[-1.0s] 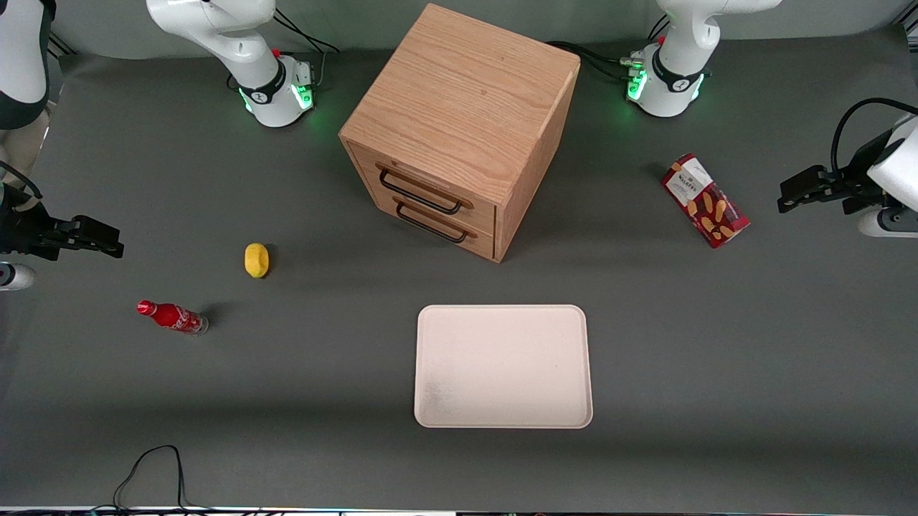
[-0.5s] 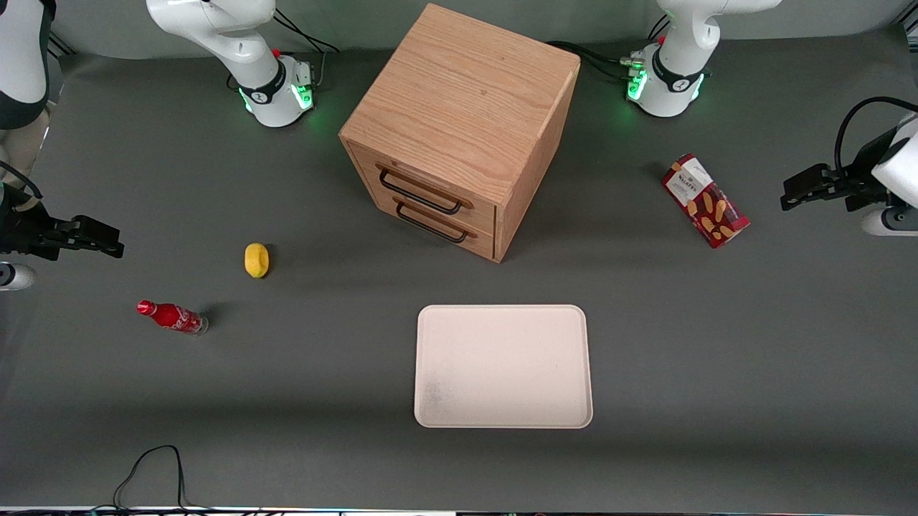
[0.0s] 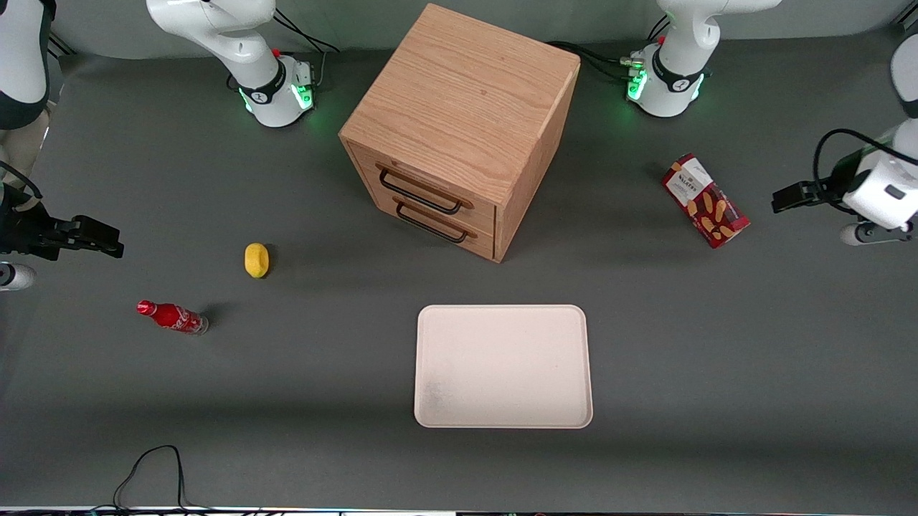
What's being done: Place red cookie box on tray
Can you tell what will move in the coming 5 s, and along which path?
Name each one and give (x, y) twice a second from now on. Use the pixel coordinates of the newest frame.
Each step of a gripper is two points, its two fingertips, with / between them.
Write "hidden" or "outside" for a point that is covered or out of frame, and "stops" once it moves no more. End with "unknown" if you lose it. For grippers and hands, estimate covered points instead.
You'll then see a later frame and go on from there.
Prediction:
red cookie box: (706, 201) (706, 201) (706, 201) (706, 201) (708, 201) (720, 207) (744, 229) (744, 259) (662, 304) (605, 334) (583, 347)
gripper: (775, 207)/(827, 200) (740, 208)/(777, 188) (704, 208)/(733, 187) (696, 207)/(721, 188) (703, 201)/(707, 198) (720, 206)/(721, 205) (739, 229)/(741, 229) (749, 258)/(752, 258) (652, 302)/(654, 302) (594, 336)/(595, 336) (580, 347)/(582, 347)

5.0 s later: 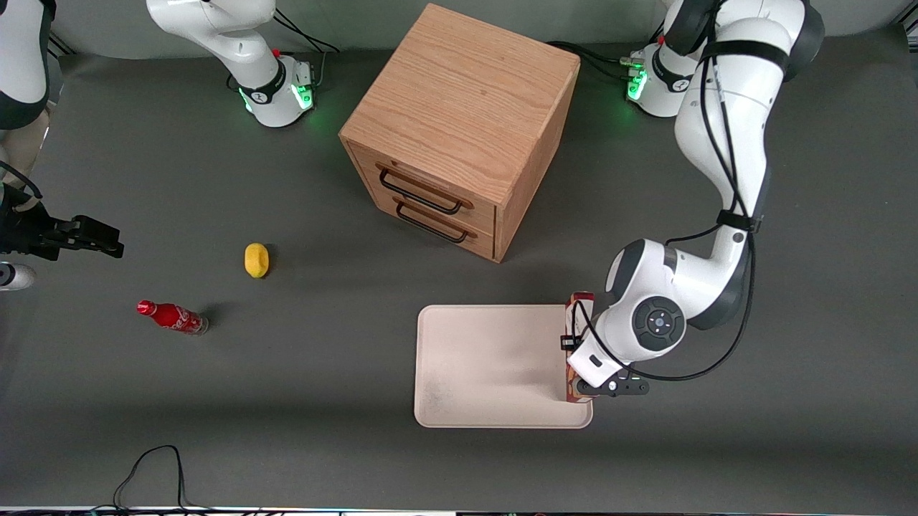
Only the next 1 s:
gripper: (580, 347)/(581, 347) (575, 349)/(582, 349) (564, 352)/(605, 351)

